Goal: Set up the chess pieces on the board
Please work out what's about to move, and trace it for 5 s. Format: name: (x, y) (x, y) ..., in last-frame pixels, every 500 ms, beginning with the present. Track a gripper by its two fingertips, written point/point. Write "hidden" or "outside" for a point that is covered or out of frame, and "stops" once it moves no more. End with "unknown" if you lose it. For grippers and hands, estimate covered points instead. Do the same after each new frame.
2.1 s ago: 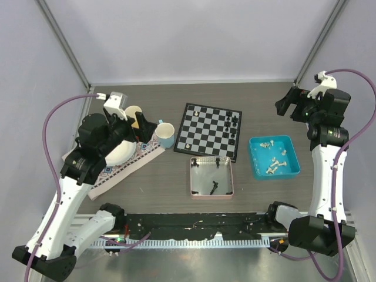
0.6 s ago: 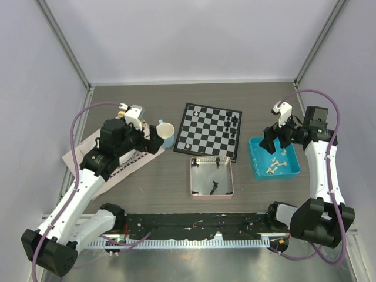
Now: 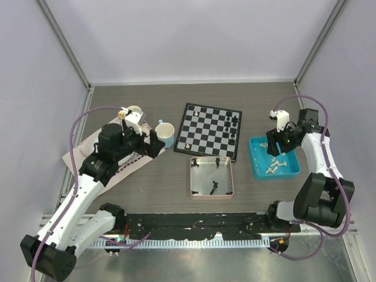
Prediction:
white chess pawn: (274, 159) (274, 159) hidden hidden hidden hidden (273, 158) (273, 155) (271, 147) (259, 138) (234, 137)
robot's left gripper: (146, 134)/(164, 142) (146, 134)/(164, 142) (145, 134)/(164, 143) (145, 134)/(163, 143) (145, 134)/(163, 143) (144, 134)/(162, 142) (142, 133)/(161, 142) (140, 133)/(159, 141) (138, 133)/(158, 141) stops
robot's right gripper: (268, 152)/(279, 146) (272, 158)/(278, 155) (272, 159)/(276, 157) (272, 159)/(274, 158) (273, 159)/(274, 158) (273, 160)/(274, 159) (273, 157)/(274, 156) (274, 154)/(275, 153) (273, 148)/(274, 147) (262, 135)/(263, 135) (233, 136)/(233, 135)

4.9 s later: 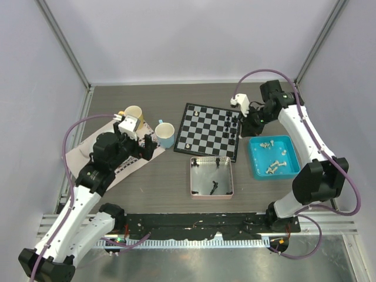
white chess pawn: (241, 137) (218, 136) (205, 136) (191, 135) (190, 137) (190, 139) stops
robot's left gripper: (136, 134)/(156, 142) (135, 133)/(155, 143) (136, 133)/(156, 143) (132, 132)/(153, 142) (131, 131)/(152, 140) (131, 131)/(152, 140) (131, 131)/(152, 140) (131, 131)/(152, 140) (144, 132)/(162, 141) (153, 136)/(168, 141) (176, 141)/(192, 147)
robot's right gripper: (241, 136)/(242, 135) (218, 135)/(219, 134) (204, 139)/(204, 138) (191, 134)/(191, 133) (189, 135)/(189, 134) (188, 140)/(188, 139) (188, 140)/(189, 139) (185, 138)/(188, 132) (196, 131)/(199, 125) (239, 126)/(245, 121) (263, 134)/(271, 132)

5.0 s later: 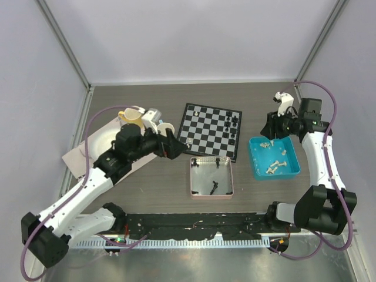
robot's left gripper: (171, 140)/(187, 145) (183, 143)/(199, 153) (189, 135)/(203, 150) (191, 135)/(206, 149) (191, 133)/(205, 148) (190, 133)/(205, 147) (186, 130)/(201, 144) (153, 119)/(172, 127) (125, 121)/(148, 125) (117, 128)/(141, 131) (118, 129)/(141, 133)
robot's right gripper: (261, 133)/(269, 130) (271, 147)/(278, 145) (276, 153)/(283, 151) (282, 150)/(289, 149) (283, 149)/(289, 148) (283, 152)/(286, 152) (282, 153)/(284, 153) (258, 131)/(260, 130) (187, 134)/(187, 132) (179, 139)/(180, 138) (180, 142)/(181, 140)

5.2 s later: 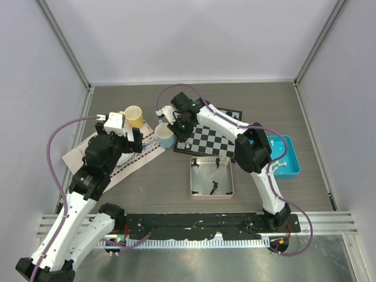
robot's left gripper: (118, 130)/(141, 133) (118, 130)/(142, 133) (119, 130)/(142, 134) (119, 131)/(143, 134) (122, 131)/(145, 135) (146, 126)/(165, 132) (167, 119)/(181, 125) stops
robot's right gripper: (180, 142)/(181, 141) (180, 144)/(181, 143) (181, 146)/(182, 144) (180, 147)/(182, 143) (179, 145)/(182, 139) (215, 126)/(218, 119) (261, 138)/(267, 138) (265, 143)/(270, 145) (263, 145)/(268, 147) stops

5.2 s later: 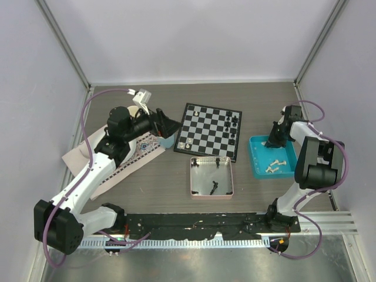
white chess knight: (264, 143) (262, 142) (260, 140) (254, 137) (252, 136) (251, 136) (237, 131) (210, 121) hidden hidden hidden
robot's left gripper: (169, 118)/(182, 123) (197, 127)/(207, 130) (232, 128)/(240, 124) (245, 135)/(252, 131) (247, 136)/(252, 134) (250, 136)/(252, 136) (239, 136)/(240, 136) (194, 124)/(194, 125) (186, 130)/(186, 130) (184, 132)/(184, 132) (183, 135)/(183, 135)
robot's right gripper: (266, 146)/(267, 146) (267, 149)/(268, 149) (263, 142)/(264, 142) (257, 138)/(258, 138) (254, 138)/(255, 138) (253, 137)/(254, 137) (250, 141)/(258, 140) stops

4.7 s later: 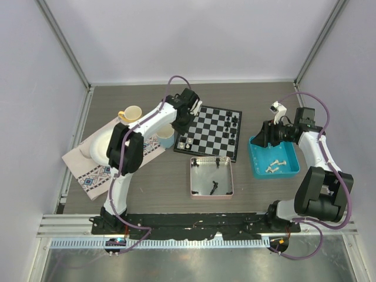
robot's left gripper: (183, 134)/(183, 134) (183, 135)/(184, 135) (183, 137)/(183, 138) (183, 137)/(184, 138) (183, 138)/(184, 139) (181, 138)/(184, 140) (183, 134)/(187, 136) (182, 126)/(192, 131) (168, 110)/(188, 115) (168, 121)/(185, 128) (175, 118)/(191, 124)
robot's right gripper: (251, 142)/(258, 139) (252, 142)/(258, 139) (252, 142)/(259, 140) (252, 142)/(259, 140) (252, 142)/(259, 140) (252, 142)/(259, 140) (252, 142)/(259, 140) (252, 143)/(259, 140) (258, 146)/(266, 143) (270, 147)/(278, 146) (265, 150)/(273, 150)

